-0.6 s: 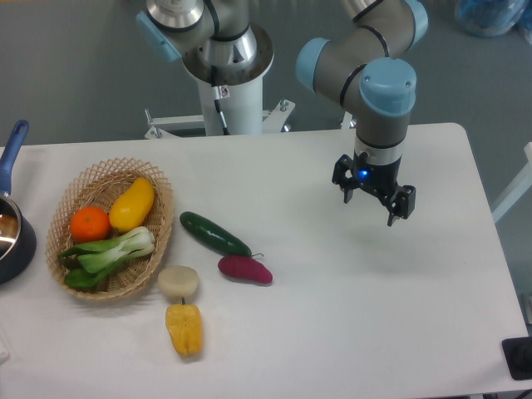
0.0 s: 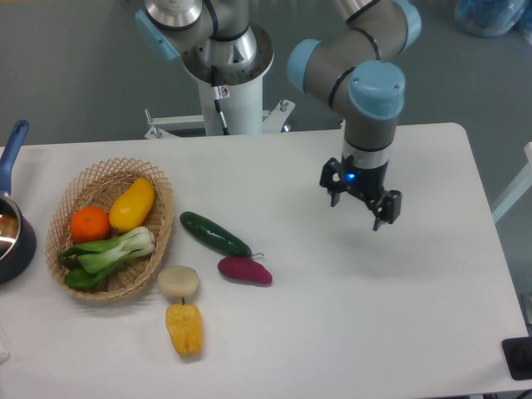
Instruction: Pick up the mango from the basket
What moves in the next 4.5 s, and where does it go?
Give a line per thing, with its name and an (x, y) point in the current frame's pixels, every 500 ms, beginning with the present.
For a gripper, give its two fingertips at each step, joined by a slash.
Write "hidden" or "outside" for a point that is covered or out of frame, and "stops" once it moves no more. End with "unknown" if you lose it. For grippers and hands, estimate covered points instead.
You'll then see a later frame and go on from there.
yellow mango: (132, 204) (132, 204) (132, 204) (132, 204) (132, 204) (130, 205) (128, 206) (143, 208) (230, 213) (316, 209)
gripper: (392, 221)/(350, 200) (327, 240)/(288, 218) (235, 241)/(196, 217) (169, 198)/(132, 176) (156, 208)/(118, 188) (152, 216)/(116, 195) (137, 215)/(133, 213) (143, 215)/(138, 213) (246, 222)/(240, 221) (344, 215)/(338, 213)

